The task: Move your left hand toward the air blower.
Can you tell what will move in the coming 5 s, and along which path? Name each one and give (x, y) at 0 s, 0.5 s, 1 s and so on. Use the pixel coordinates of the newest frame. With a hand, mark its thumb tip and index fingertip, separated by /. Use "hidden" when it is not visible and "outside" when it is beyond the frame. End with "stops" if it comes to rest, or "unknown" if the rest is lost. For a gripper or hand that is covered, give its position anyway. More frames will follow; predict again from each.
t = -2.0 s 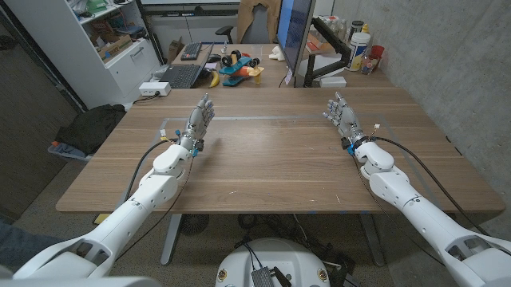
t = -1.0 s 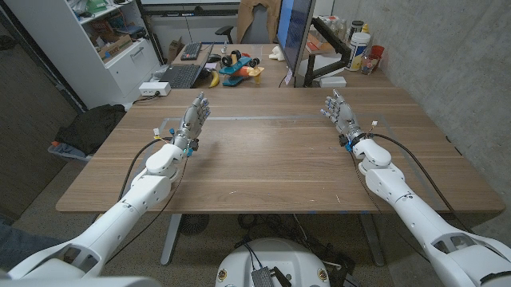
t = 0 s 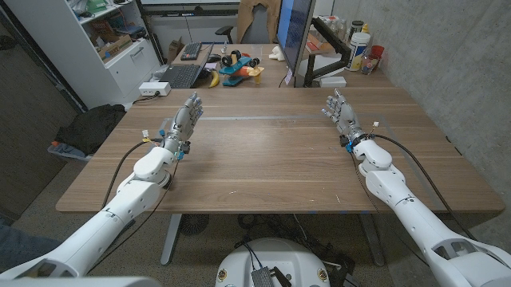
left robot hand: (196, 92)/(200, 99) (195, 92)/(199, 99) (193, 92)/(197, 98) (191, 94)/(195, 98) (189, 95)/(191, 99) (182, 98)/(185, 101) (177, 99)/(179, 103) (174, 101)/(175, 104) (170, 103)/(170, 106) (167, 107)/(165, 108) (165, 110)/(162, 111)

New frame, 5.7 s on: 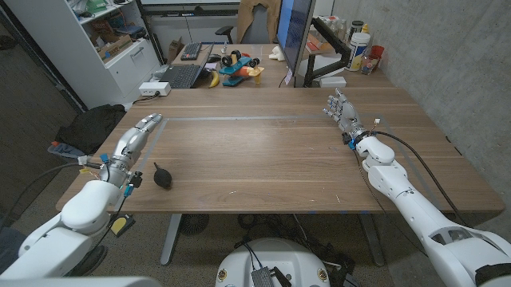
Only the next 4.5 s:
left robot hand: (161, 115)/(157, 114) (159, 118)/(152, 117) (158, 121)/(149, 119) (159, 125)/(148, 122) (161, 131)/(148, 124) (161, 136)/(145, 127) (164, 141)/(147, 130) (167, 145)/(151, 133) (171, 149)/(155, 136) (175, 152)/(160, 140)

